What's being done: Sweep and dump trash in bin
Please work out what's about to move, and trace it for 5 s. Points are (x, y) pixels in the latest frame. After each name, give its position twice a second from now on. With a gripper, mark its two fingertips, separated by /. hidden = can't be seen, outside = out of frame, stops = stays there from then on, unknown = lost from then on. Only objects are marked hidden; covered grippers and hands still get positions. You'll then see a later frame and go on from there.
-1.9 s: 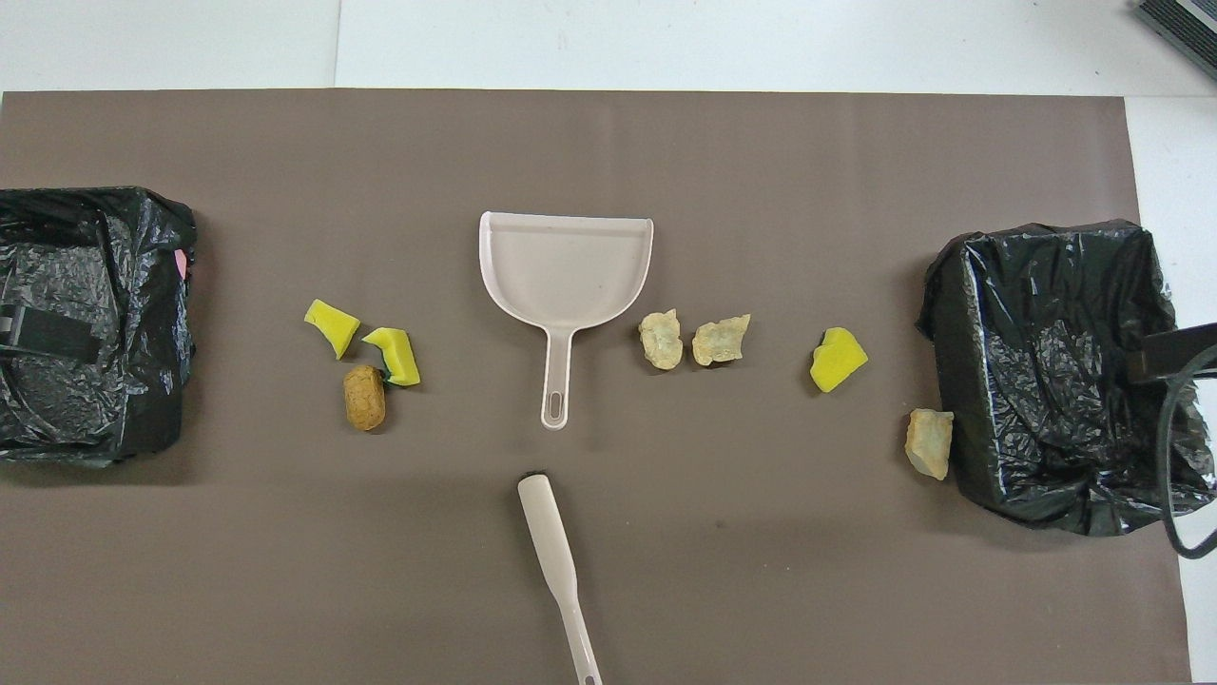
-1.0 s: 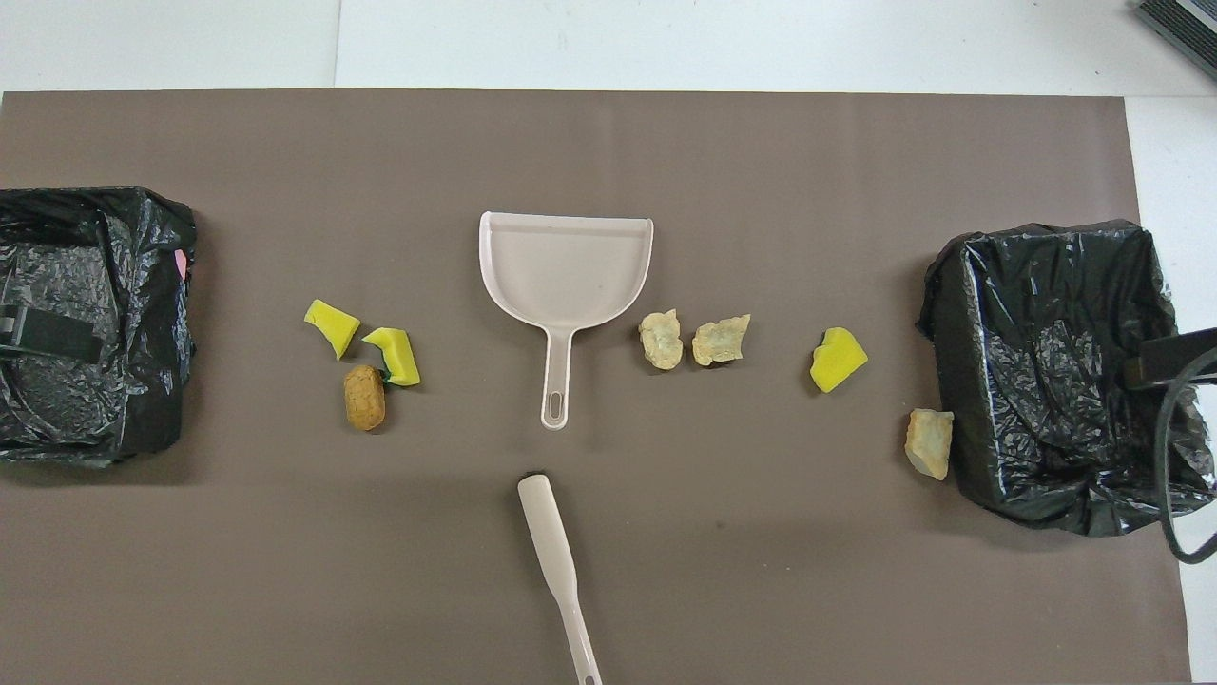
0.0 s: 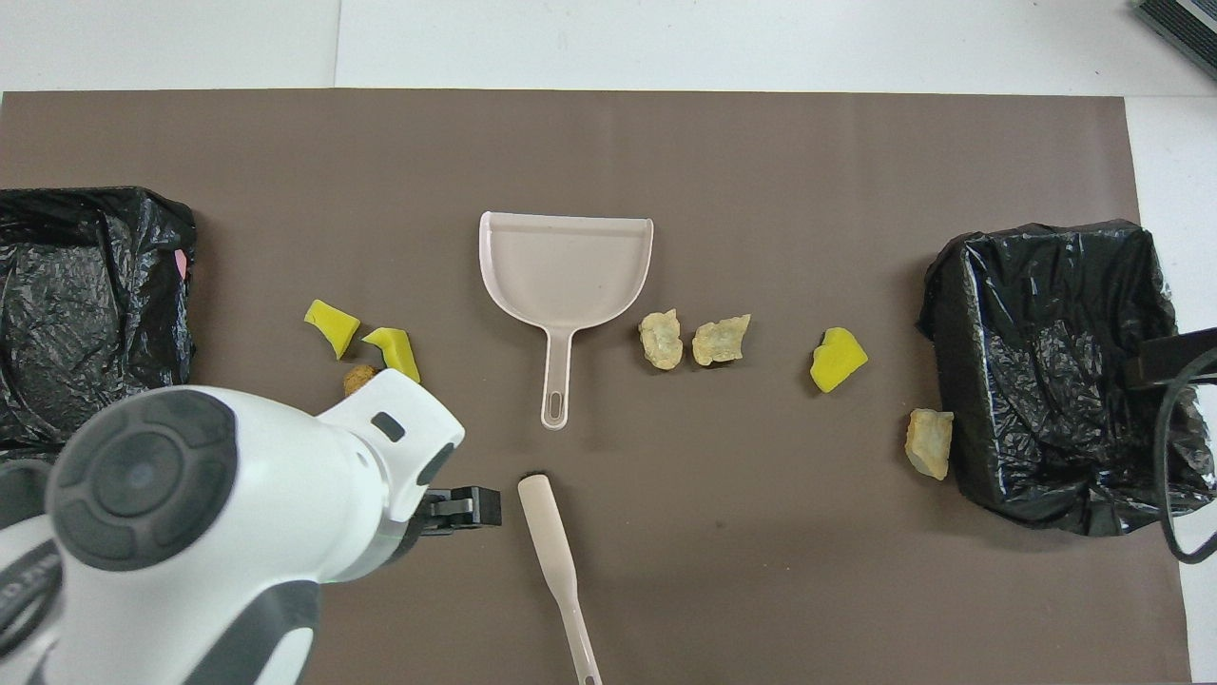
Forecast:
beige hand brush: (557, 567) (557, 567) (557, 567) (557, 567) (551, 561) (528, 551) (421, 489) (237, 360) (256, 354) (284, 389) (278, 380)
yellow sponge piece: (333, 325) (333, 325) (333, 325) (333, 325) (333, 325) (333, 325) (333, 325) (333, 325) (333, 325) (358, 344) (374, 348)
robot's left gripper: (473, 513)/(375, 522) (578, 585)/(497, 603) (615, 629)/(542, 647) (610, 639)/(545, 655) (581, 625)/(561, 630) (514, 592)/(492, 596) (313, 495)/(288, 495) (198, 405)/(176, 399) (233, 412)/(213, 404) (261, 445)/(242, 438) (268, 439)/(247, 432)
robot's right gripper: outside/(1136, 373) outside/(1136, 373) outside/(1136, 373) outside/(1136, 373) outside/(1144, 382) (1176, 354)/(1067, 346) (933, 308)/(841, 298) (719, 328)/(639, 316) (631, 359)/(557, 350) (608, 367)/(543, 366) (599, 365)/(551, 368)

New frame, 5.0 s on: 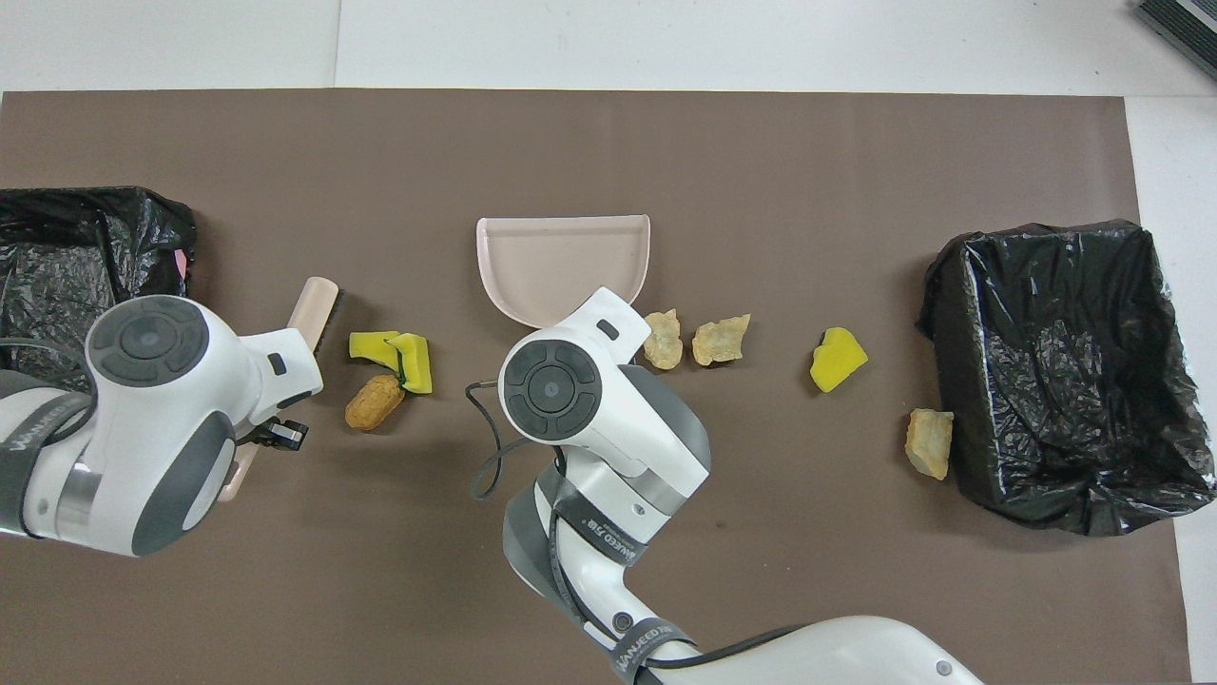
beige dustpan: (565, 284) (565, 284) (567, 288) (598, 322) (616, 374) (590, 373) (584, 373) (583, 373) (582, 375) (587, 384) (580, 419)
beige hand brush: (278, 379) (247, 342) (252, 345) (270, 364) (277, 375) (308, 389) (352, 401) (431, 418) (466, 431) (409, 429) (413, 523)
yellow sponge piece: (375, 348) (375, 348) (375, 348) (375, 348) (375, 348) (375, 348) (395, 352) (471, 366) (530, 381) (544, 389) (541, 426)
yellow and green sponge piece: (413, 362) (413, 362) (413, 362) (413, 362) (413, 362) (413, 362) (433, 365) (513, 383) (585, 402) (601, 410) (595, 443)
brown nugget: (375, 401) (375, 401) (375, 401) (375, 401) (375, 401) (375, 401) (391, 409) (456, 427) (487, 448) (466, 474) (471, 472)
robot's left gripper: (264, 436)/(244, 429) (234, 407)/(211, 402) (269, 416)/(247, 416) (282, 424)/(261, 427) (291, 430)/(270, 434) (332, 448)/(312, 450) (435, 467)/(415, 469) (497, 485)/(478, 486) (466, 452)/(446, 459) (413, 549)/(392, 559) (472, 571)/(453, 579)
robot's right gripper: (599, 365)/(552, 368) (589, 368)/(562, 372) (592, 376)/(570, 384) (690, 379)/(671, 398) (719, 379)/(712, 404) (689, 373)/(686, 398) (684, 369)/(682, 394) (677, 366)/(675, 391) (680, 361)/(681, 386) (685, 376)/(687, 401) (682, 390)/(685, 415)

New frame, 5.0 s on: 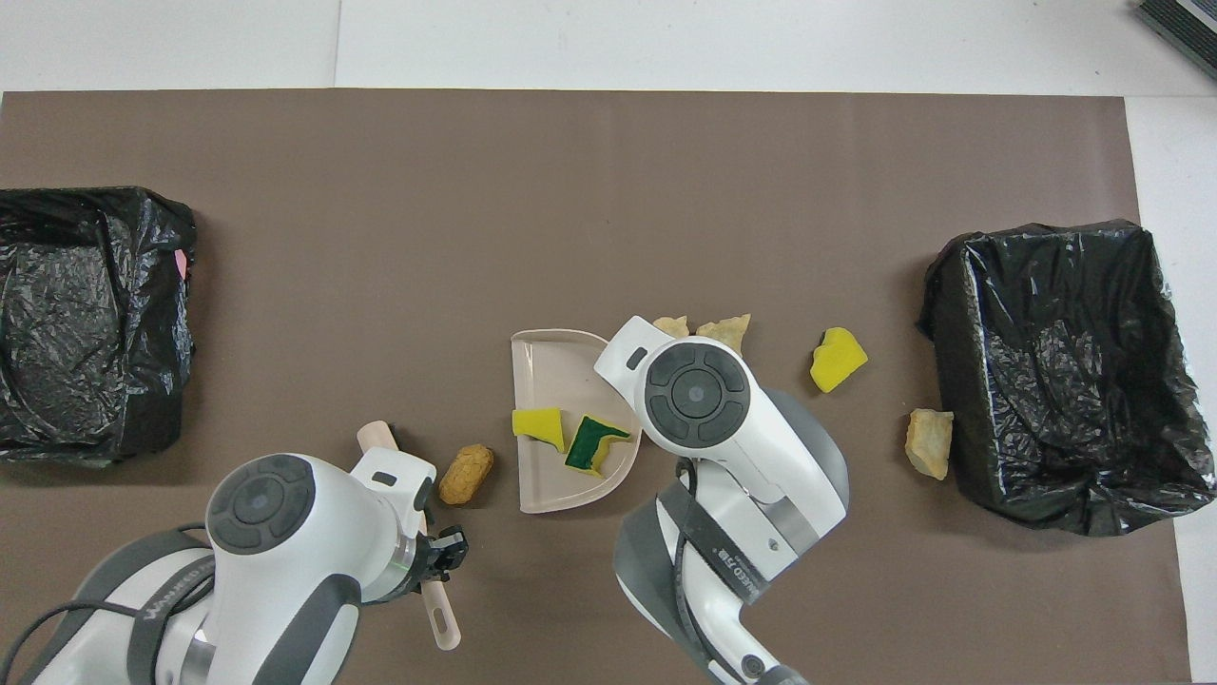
beige dustpan: (580, 419) (580, 419) (580, 419) (587, 410) (600, 381) (684, 327) (903, 300) (1020, 301) (1176, 353) (1189, 381) (1208, 366)
beige hand brush: (405, 525) (488, 506) (528, 480) (497, 453) (447, 425) (401, 412) (488, 464) (555, 500) (592, 544) (590, 553) (597, 555)
yellow sponge piece: (540, 426) (547, 423) (581, 394) (587, 383) (598, 354) (681, 302) (893, 275) (1006, 276) (1157, 320) (1139, 350) (1128, 356)
yellow and green sponge piece: (595, 443) (597, 443) (614, 436) (613, 430) (621, 406) (703, 360) (914, 337) (1027, 340) (1178, 379) (1176, 404) (1182, 398)
brown nugget: (466, 474) (515, 453) (570, 421) (567, 412) (572, 384) (652, 332) (861, 307) (976, 308) (1119, 346) (1062, 417) (1036, 453)
robot's left gripper: (462, 570)/(443, 579) (522, 554)/(503, 560) (542, 534)/(522, 534) (502, 502)/(481, 504) (438, 478)/(416, 480) (398, 476)/(375, 478) (510, 528)/(487, 530) (606, 583)/(585, 585) (610, 604)/(590, 606) (605, 608)/(585, 610) (623, 603)/(563, 610)
robot's right gripper: (682, 391)/(685, 415) (682, 390)/(685, 415) (683, 390)/(686, 415) (692, 384)/(694, 409) (724, 343)/(725, 370) (867, 294)/(866, 324) (1085, 282)/(1084, 313) outside outside outside outside

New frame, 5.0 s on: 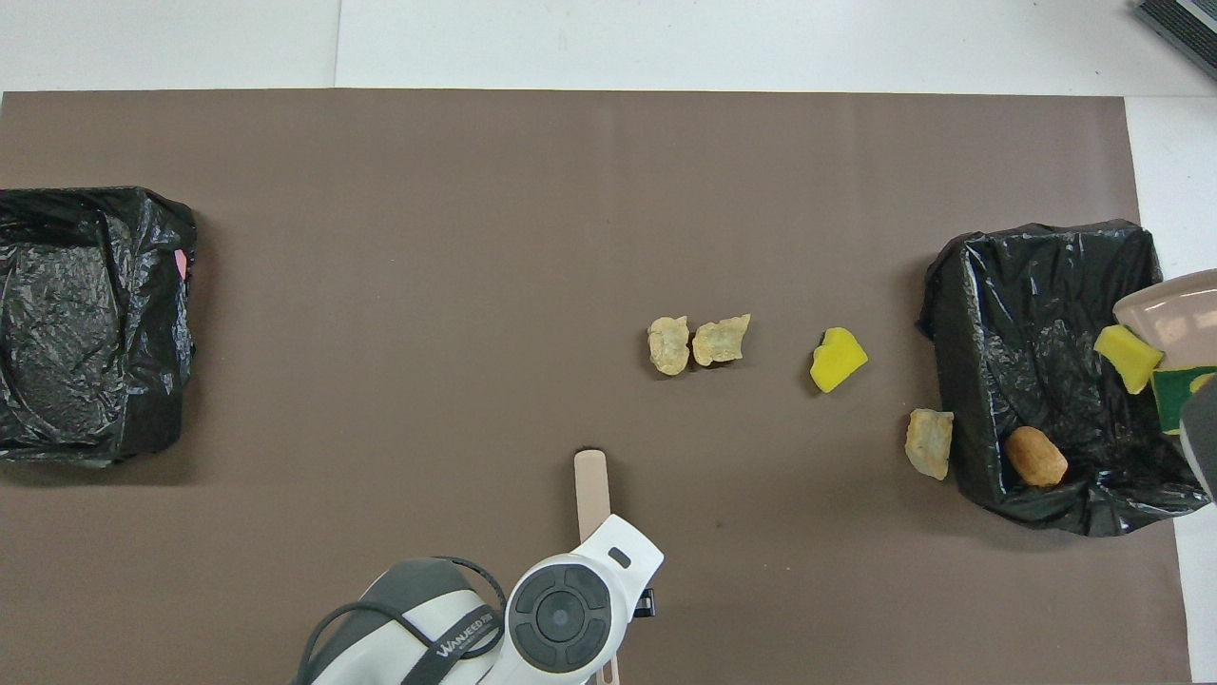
beige dustpan: (1209, 365) (1214, 365) (1179, 365) (1004, 310) (911, 270) (834, 239) (609, 263) (588, 247) stops
yellow and green sponge piece: (1183, 398) (1105, 415) hidden (1128, 419) hidden hidden (1131, 421) stops
robot's left gripper: (624, 602)/(561, 609) (564, 495)/(491, 513) (429, 420)/(354, 430) (272, 404)/(188, 397) (194, 365)/(94, 355) (176, 340)/(75, 332) (179, 340)/(79, 331) (180, 341)/(79, 332) (180, 339)/(79, 331) (234, 269)/(136, 264) (422, 220)/(336, 228)
robot's right gripper: outside outside outside (1146, 347)/(1130, 375) (968, 339)/(939, 352) (762, 351)/(734, 355) (610, 346)/(585, 346) (599, 322)/(566, 320) (634, 340)/(555, 338) (688, 448)/(605, 449) (673, 561)/(593, 567)

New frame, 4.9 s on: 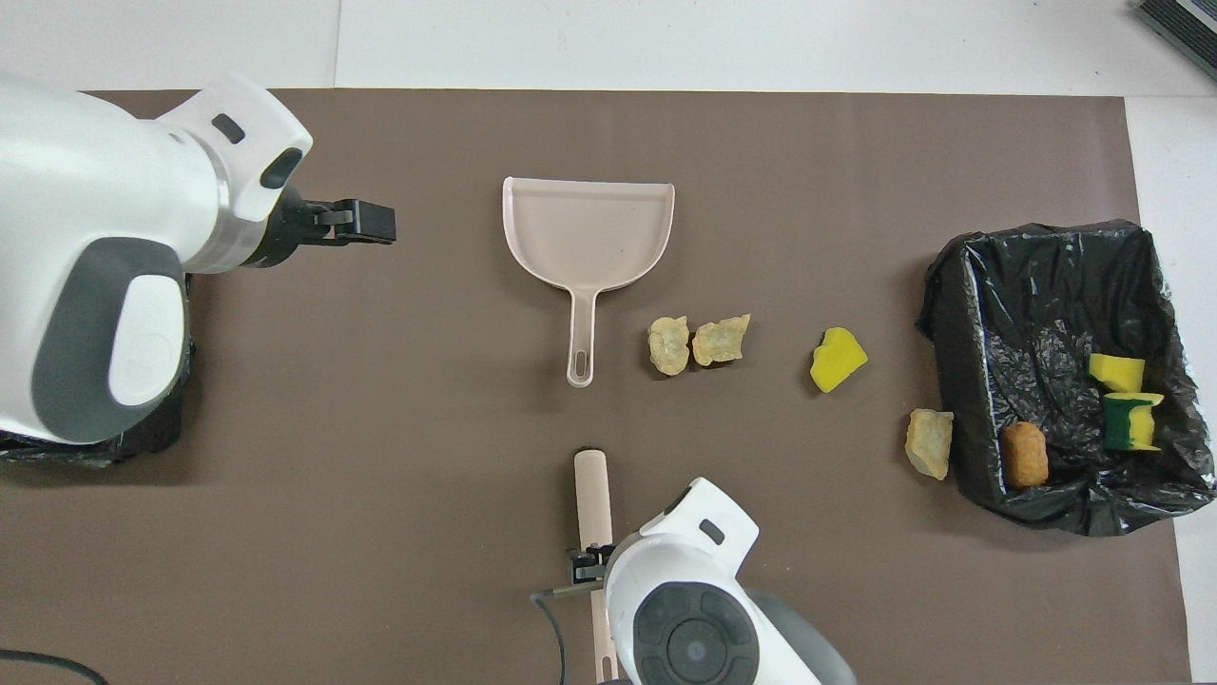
beige dustpan: (588, 247) (588, 247) (588, 247) (588, 247) (588, 247) (588, 244) (572, 238) (503, 252) (474, 306) (480, 337) (483, 337)
beige hand brush: (597, 552) (597, 552) (597, 552) (602, 551) (670, 517) (805, 456) (906, 460) (943, 489) (905, 492) (817, 481) (870, 486)
yellow sponge chunk: (837, 358) (837, 358) (837, 358) (837, 358) (837, 358) (837, 358) (837, 358) (837, 358) (837, 358) (814, 359) (810, 360)
robot's left gripper: (403, 224)/(316, 231) (562, 248)/(486, 251) (612, 312)/(542, 313) (610, 334)/(542, 337) (607, 334)/(538, 335) (591, 338)/(560, 337) (558, 339)/(535, 333) (415, 332)/(395, 315) (344, 369)/(337, 345) (362, 375)/(357, 351) (365, 373)/(359, 349)
robot's right gripper: (677, 553)/(597, 559) (644, 604)/(570, 609) (633, 609)/(580, 613) (618, 608)/(598, 609) (676, 576)/(654, 576) (820, 506)/(797, 506) (930, 503)/(908, 502) (959, 544)/(936, 542) (895, 542)/(875, 540) (838, 527)/(816, 527) (958, 528)/(934, 527)

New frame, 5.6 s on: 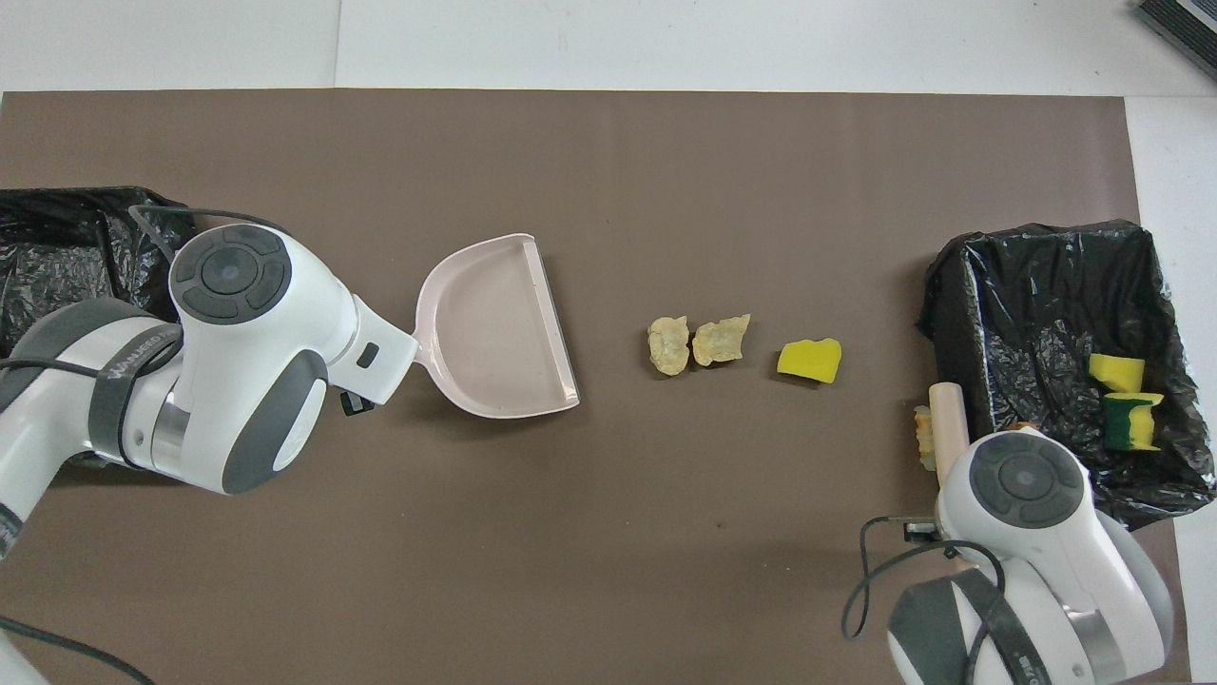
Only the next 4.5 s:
beige dustpan: (485, 333) (485, 331) (488, 337) (515, 359) (530, 371) (538, 373) stops
beige hand brush: (956, 495) (908, 487) (809, 455) (833, 432) (888, 475) (830, 451) (776, 418) (713, 396) (733, 354) (718, 349)
pale oval dumpling: (667, 344) (667, 344) (667, 344) (667, 344) (667, 344) (667, 344) (667, 344) (622, 346) (603, 346) (602, 346)
pale pointed dumpling: (721, 339) (721, 338) (719, 334) (719, 333) (719, 333) (719, 333) (706, 326) (641, 312) (612, 306) (607, 308)
yellow sponge chunk: (810, 360) (808, 358) (773, 335) (763, 327) (763, 327) (763, 327) (750, 311) (680, 293) (656, 290) (651, 297)
toasted bread piece: (934, 438) (926, 438) hidden hidden (850, 430) (799, 408) (749, 380) (676, 368) (646, 363) (645, 363)
robot's left gripper: (366, 373)/(359, 349) (366, 372)/(360, 348) (385, 386)/(379, 363) (412, 398)/(407, 374) (419, 410)/(414, 387) (425, 412)/(419, 390) stops
robot's right gripper: (972, 540)/(950, 539) (863, 523)/(843, 523) (819, 497)/(796, 497) (904, 482)/(883, 480) (909, 535)/(889, 531) (835, 506)/(816, 503) (744, 447)/(725, 445) (696, 447)/(677, 449) (763, 400)/(742, 403) (739, 390)/(721, 395)

